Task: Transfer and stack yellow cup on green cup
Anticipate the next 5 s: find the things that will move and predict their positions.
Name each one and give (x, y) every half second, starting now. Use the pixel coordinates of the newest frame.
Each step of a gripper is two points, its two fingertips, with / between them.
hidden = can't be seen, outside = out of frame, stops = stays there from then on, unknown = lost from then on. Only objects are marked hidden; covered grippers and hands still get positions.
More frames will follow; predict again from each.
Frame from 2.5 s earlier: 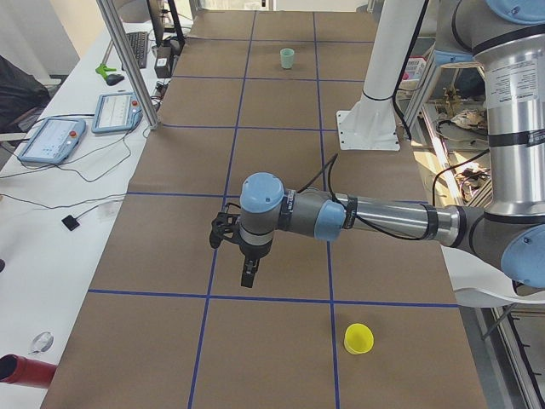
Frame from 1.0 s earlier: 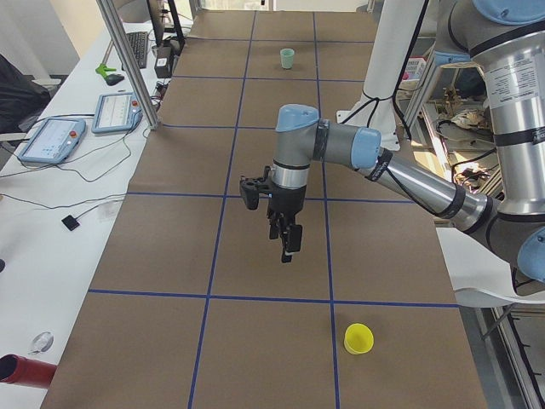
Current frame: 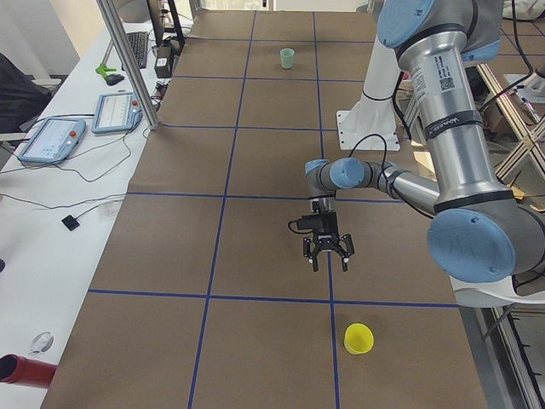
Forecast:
yellow cup: (359, 339) (359, 339) (359, 339) (359, 339) (359, 339) (356, 344) (353, 350) (335, 346) (249, 290) (188, 235) (202, 187)
robot's left gripper: (342, 270)/(315, 269) (359, 297)/(330, 301) (362, 313)/(333, 318) (363, 328)/(335, 334) (369, 338)/(341, 345) (374, 353)/(346, 360) (377, 366)/(354, 372) (355, 364)/(331, 368) (243, 313)/(222, 310) (176, 233)/(164, 224) (175, 178)/(176, 165)

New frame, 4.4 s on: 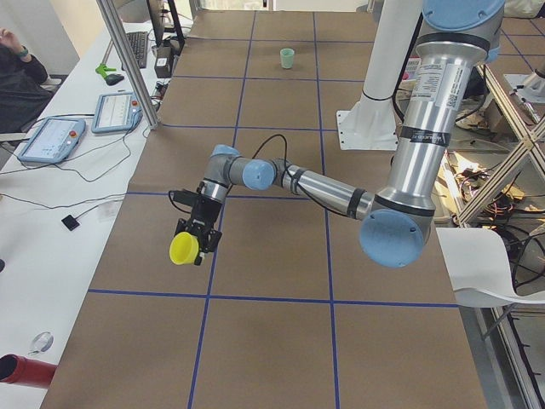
yellow cup: (184, 248) (198, 199) (213, 151) (228, 113) (246, 105) (264, 96) (268, 91) (268, 88) (267, 86) stops
robot's left gripper: (186, 251)/(172, 243) (170, 188)/(169, 176) (194, 149)/(200, 137) (224, 125)/(234, 113) (245, 112)/(255, 101) (265, 106)/(275, 96) (267, 102)/(278, 92) (267, 96)/(277, 86) stops
robot's right gripper: (265, 9)/(264, 5) (258, 12)/(259, 7) (245, 19)/(247, 13) (238, 40)/(241, 35) (247, 65)/(250, 62) (251, 73)/(255, 70) (256, 79)/(259, 76) (261, 85)/(263, 81) (263, 86)/(265, 83) stops

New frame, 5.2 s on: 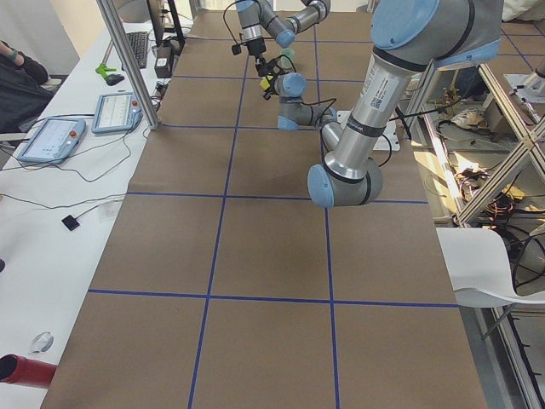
yellow cup: (267, 83) (265, 83) (263, 83) (258, 70) (251, 46) (255, 27) (271, 32) (284, 40) (285, 42) stops
robot's left gripper: (266, 92)/(277, 82) (264, 92)/(277, 80) (261, 94)/(274, 80) (249, 105)/(262, 91) (229, 134)/(241, 119) (210, 168)/(223, 151) (208, 189)/(222, 171) (209, 193)/(223, 176) stops
robot's right gripper: (266, 87)/(267, 86) (267, 85)/(268, 84) (266, 83)/(266, 82) (244, 61)/(244, 61) (239, 32)/(239, 32) (257, 21)/(257, 21) (274, 29)/(274, 29) (282, 35)/(282, 35) (283, 37)/(283, 37) stops

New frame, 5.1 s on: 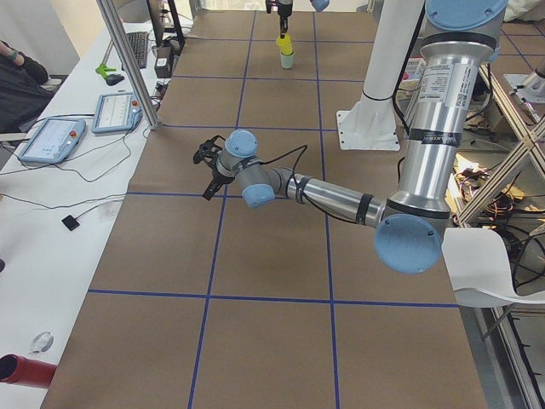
robot's left gripper: (209, 196)/(223, 179) (208, 197)/(222, 179) (196, 215)/(212, 197) (189, 263)/(208, 242) (201, 300)/(219, 274) (224, 318)/(239, 288) (228, 320)/(241, 289) stops
robot's right gripper: (282, 40)/(282, 40) (283, 42)/(282, 40) (279, 39)/(276, 31) (275, 16)/(271, 8) (279, 9)/(276, 2) (282, 8)/(280, 2) (286, 10)/(285, 3) (285, 11)/(285, 5) stops

